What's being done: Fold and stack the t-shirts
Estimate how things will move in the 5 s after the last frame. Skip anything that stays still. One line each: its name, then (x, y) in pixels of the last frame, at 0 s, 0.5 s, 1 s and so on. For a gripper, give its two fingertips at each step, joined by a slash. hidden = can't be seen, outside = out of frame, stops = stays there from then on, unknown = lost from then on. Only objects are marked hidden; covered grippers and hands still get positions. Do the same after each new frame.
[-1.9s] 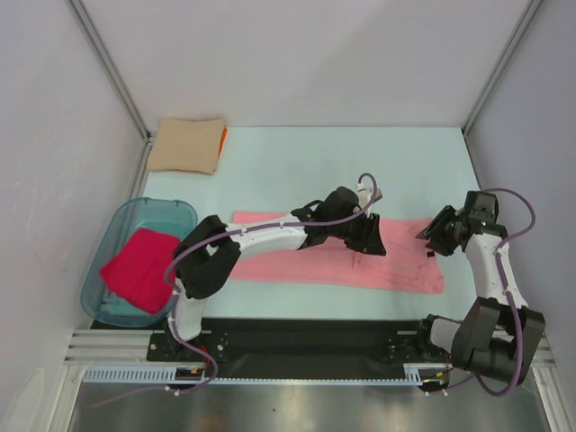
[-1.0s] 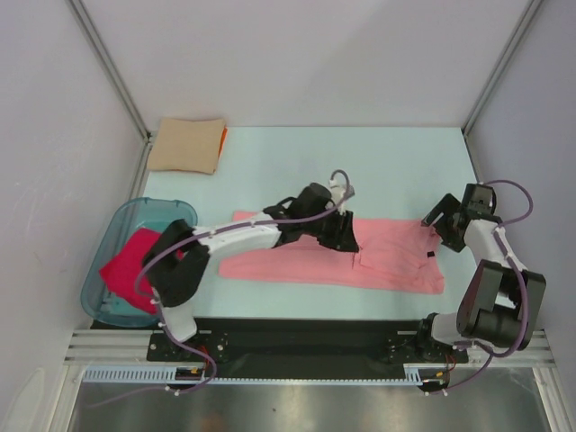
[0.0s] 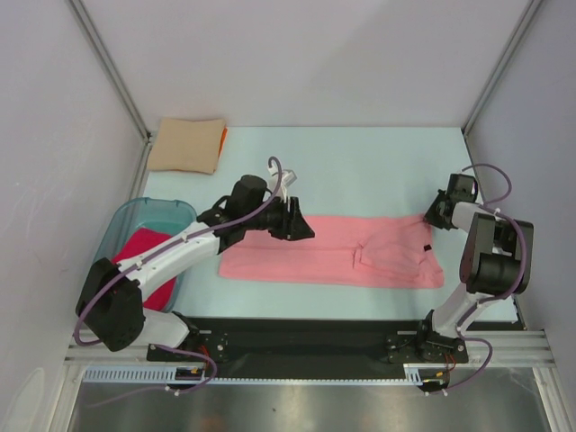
pink t-shirt: (335, 251) (341, 212) (341, 204) (341, 204) (341, 204) (339, 211) (338, 225) (338, 226) (340, 224) (347, 213) (347, 212)
robot's left gripper: (305, 231)/(313, 233) (280, 216)/(294, 216) (265, 208)/(282, 208) (254, 207)/(272, 208) (260, 220)/(272, 220) (266, 244)/(266, 244) (275, 283)/(275, 283) (263, 275)/(278, 274) (258, 265)/(273, 264) (268, 265)/(283, 265) (280, 265)/(292, 264)
robot's right gripper: (428, 220)/(428, 220) (407, 141)/(407, 141) (376, 126)/(380, 126) (381, 119)/(392, 121) (384, 146)/(401, 152) (405, 183)/(420, 194) (403, 170)/(415, 183) (400, 163)/(409, 172) (401, 164)/(403, 165) (390, 142)/(390, 142) (401, 143)/(417, 155)

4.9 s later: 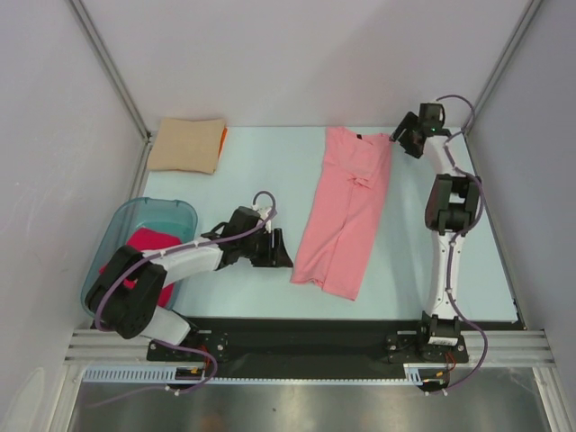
pink t-shirt: (347, 212) (347, 212) (347, 212) (347, 212) (347, 212) (347, 219) (346, 225) (346, 226) (346, 220) (348, 202) (348, 193)
robot's left gripper: (279, 265)/(292, 264) (288, 271)/(298, 270) (295, 271)/(300, 270) (296, 270)/(297, 270) (296, 271)/(296, 271) (303, 281)/(303, 281) (295, 295)/(303, 294) (304, 298)/(308, 297) (306, 296)/(306, 296) (323, 209)/(323, 209) (321, 197)/(321, 197)
robot's right gripper: (393, 140)/(407, 151) (387, 207)/(404, 218) (360, 273)/(372, 280) (352, 288)/(363, 296) (351, 291)/(356, 295) (368, 299)/(368, 299) (376, 307)/(376, 307) (376, 310)/(376, 310) (376, 303)/(376, 303) (379, 218)/(379, 218) (379, 199)/(379, 199)

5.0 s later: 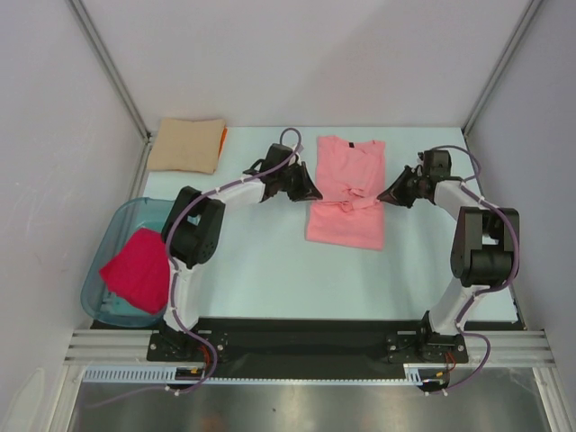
pink t-shirt: (348, 193) (348, 193) (348, 193) (348, 193) (348, 193) (348, 193) (348, 193) (348, 193) (348, 194) (348, 200) (346, 219)
robot's left gripper: (321, 197)/(321, 197) (319, 199)/(319, 199) (302, 187)/(313, 186) (327, 213)/(333, 213) (308, 231)/(317, 231) (293, 251)/(308, 243) (308, 246)/(315, 234) (309, 243)/(314, 232) (309, 238)/(311, 235) (308, 243)/(308, 243) (308, 268)/(308, 268)
robot's right gripper: (380, 198)/(380, 198) (383, 201)/(383, 201) (394, 191)/(400, 196) (363, 217)/(364, 218) (383, 242)/(384, 243) (384, 248)/(393, 263) (379, 246)/(383, 258) (380, 241)/(383, 252) (380, 244)/(381, 248) (383, 254)/(383, 254) (390, 276)/(390, 276)

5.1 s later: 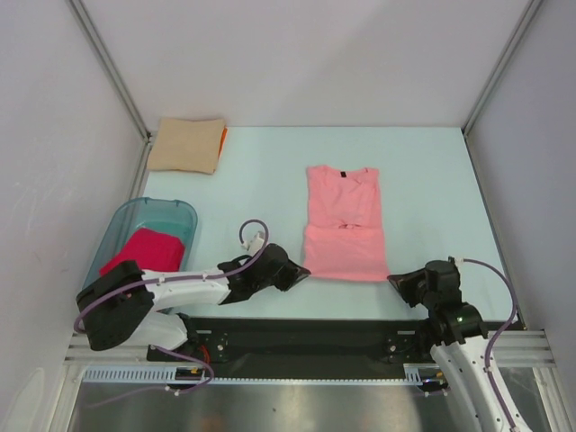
pink t-shirt: (345, 225) (343, 217) (342, 210) (341, 202) stops
robot's left gripper: (308, 272)/(308, 272) (306, 276)/(306, 276) (303, 195)/(303, 195) (310, 176)/(310, 176) (314, 161)/(314, 161) (312, 163)/(316, 159) (306, 155)/(317, 150) (326, 173)/(332, 168) (306, 175)/(314, 169) (345, 206)/(352, 203) (308, 211)/(316, 207)
robot's right gripper: (390, 278)/(390, 278) (390, 283)/(390, 283) (386, 204)/(386, 204) (384, 180)/(384, 180) (385, 170)/(385, 170) (383, 166)/(385, 169) (381, 156)/(388, 163) (365, 171)/(366, 176) (385, 162)/(387, 168) (357, 208)/(358, 210) (371, 216)/(372, 219)

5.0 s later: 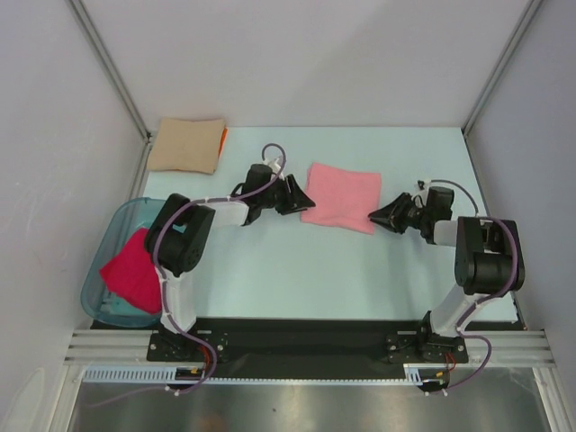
pink t-shirt: (342, 198) (342, 198) (342, 198) (342, 198) (342, 198) (342, 198) (342, 198) (342, 198) (342, 198) (331, 196) (282, 186)
robot's left gripper: (308, 208)/(315, 205) (309, 216)/(315, 212) (282, 196)/(294, 192) (239, 215)/(254, 201) (210, 223)/(224, 204) (234, 217)/(250, 197) (275, 204)/(288, 183) (307, 193)/(320, 172) (319, 185)/(328, 171) (317, 179)/(317, 179) (260, 162)/(260, 162)
robot's right gripper: (369, 215)/(371, 218) (340, 214)/(342, 216) (363, 214)/(372, 218) (313, 248)/(326, 229) (314, 225)/(315, 214) (319, 212)/(319, 212) (328, 204)/(328, 204) (329, 200)/(329, 200) (329, 197)/(329, 197) (327, 203)/(337, 193) (338, 205)/(352, 196)

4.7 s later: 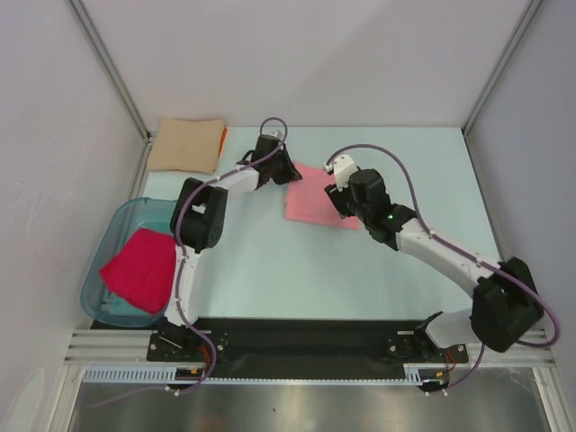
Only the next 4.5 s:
pink t-shirt: (325, 195) (245, 177) (218, 152) (210, 144) (200, 135) (203, 134) (198, 133) (190, 139) stops
robot's left gripper: (299, 177)/(299, 177) (236, 147)/(236, 147) (216, 115)/(216, 115) (205, 109)/(205, 109) (189, 100)/(189, 100) (191, 101)/(191, 101) (179, 98)/(179, 98) (153, 107)/(174, 105) (151, 123)/(181, 113) (221, 216)/(241, 208)
robot's right gripper: (337, 199)/(351, 190) (329, 223)/(343, 213) (334, 226)/(346, 217) (337, 226)/(348, 218) (337, 226)/(348, 218) (338, 226)/(349, 219) (337, 229)/(347, 222) (334, 232)/(347, 224) (335, 240)/(350, 237) (343, 259)/(361, 268)

